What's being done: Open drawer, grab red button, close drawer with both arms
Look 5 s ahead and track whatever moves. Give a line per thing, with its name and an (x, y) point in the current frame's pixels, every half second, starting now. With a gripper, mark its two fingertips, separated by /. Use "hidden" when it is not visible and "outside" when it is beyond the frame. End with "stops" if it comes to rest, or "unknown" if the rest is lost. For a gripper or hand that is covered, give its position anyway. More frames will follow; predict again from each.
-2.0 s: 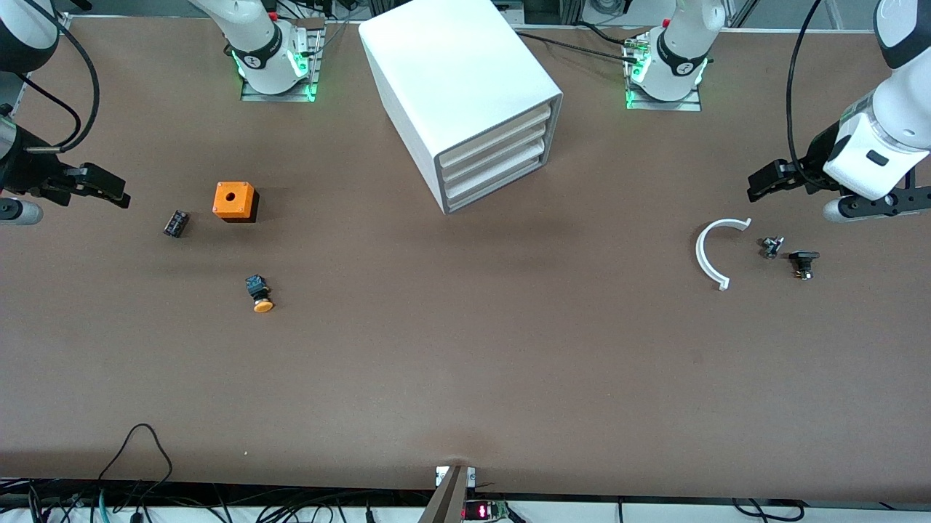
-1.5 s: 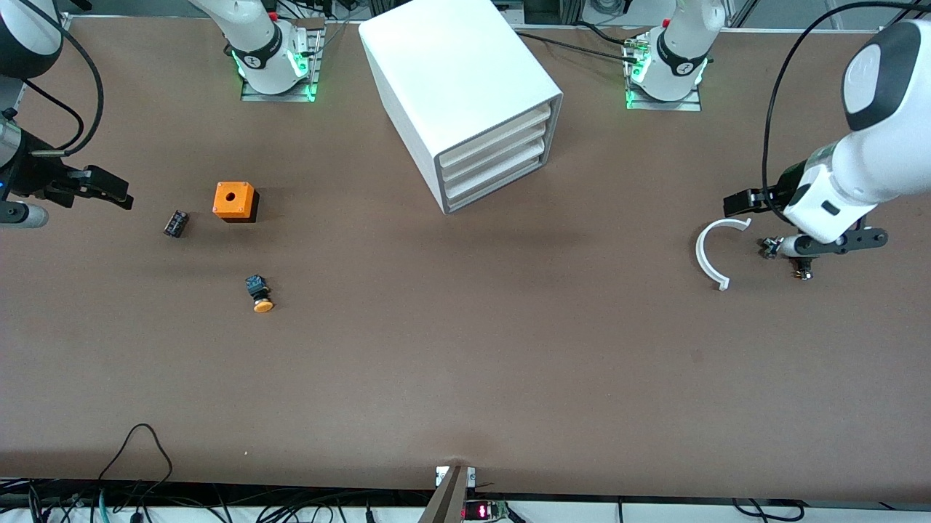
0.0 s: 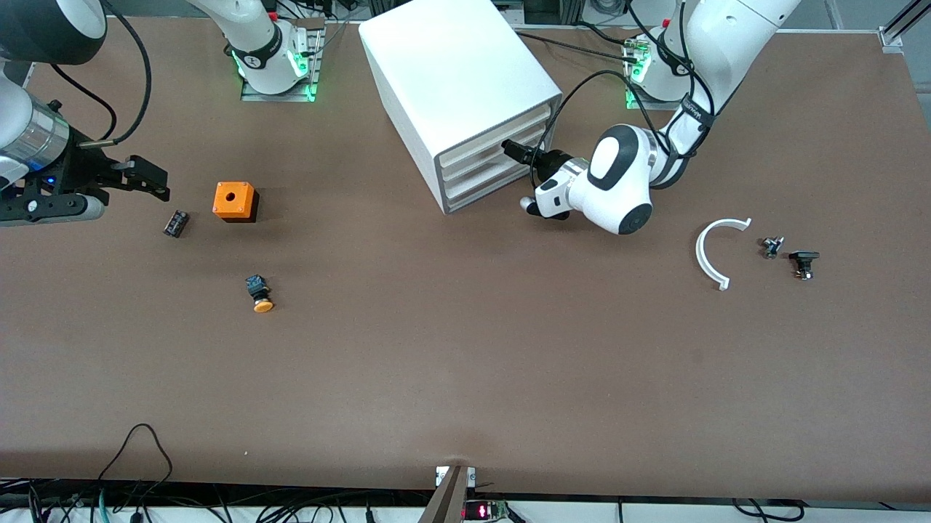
white drawer: (474, 118) (488, 139) (502, 160) (512, 176) stops
robot's left gripper: (504, 143)/(532, 151) (500, 139)/(524, 151) (509, 152)/(523, 161) (546, 198)/(557, 206) (635, 228)/(670, 251) (774, 189)/(828, 206) (774, 190)/(832, 197) (777, 190)/(835, 197) (776, 190)/(834, 197) (764, 191)/(820, 199) (758, 196)/(814, 209)
robot's right gripper: (108, 201)/(164, 197) (110, 200)/(166, 196) (127, 200)/(183, 194) (211, 226)/(266, 211) (355, 231)/(399, 198) (469, 201)/(493, 161) (485, 213)/(491, 172) (497, 219)/(495, 179) (502, 212)/(499, 174) (506, 212)/(502, 180) (506, 208)/(504, 191)

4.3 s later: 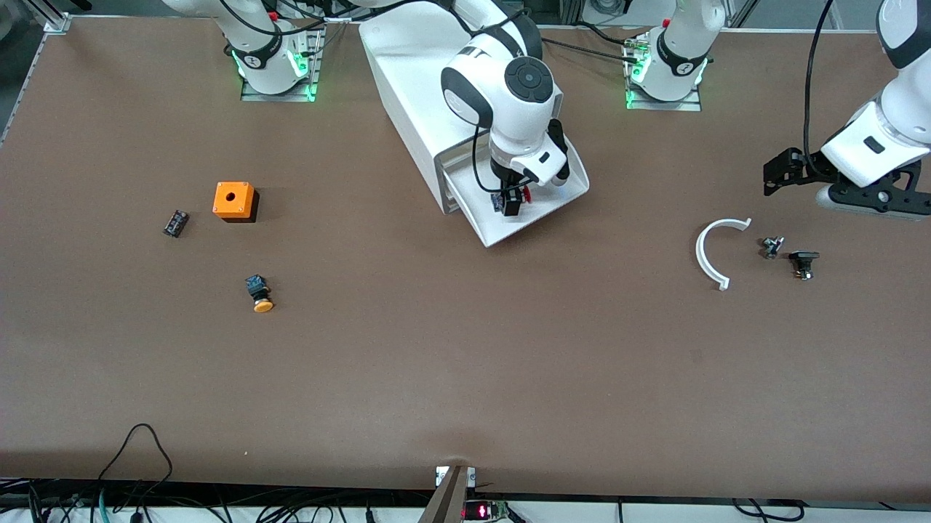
white drawer: (512, 176) (512, 176) (512, 176) (512, 176) (512, 176) (512, 176) (486, 136) (475, 119) stops
red push button: (511, 196) (511, 196) (506, 201) (419, 240) (332, 279) (294, 288) (300, 279) stops
robot's left gripper: (768, 191)/(826, 199) (760, 195)/(816, 205) (755, 197)/(811, 210) (724, 206)/(773, 215) (609, 239)/(651, 235) (558, 222)/(596, 215) (519, 185)/(556, 180) (503, 160)/(540, 158) (547, 217)/(586, 211) (657, 207)/(706, 200) (757, 193)/(814, 190)
robot's right gripper: (505, 213)/(501, 177) (506, 209)/(503, 188) (502, 215)/(503, 198) (446, 242)/(455, 225) (315, 286)/(334, 275) (267, 295)/(285, 288) (289, 279)/(306, 274) (281, 277)/(308, 273) (263, 270)/(307, 264) (216, 259)/(266, 255) (140, 233)/(196, 228)

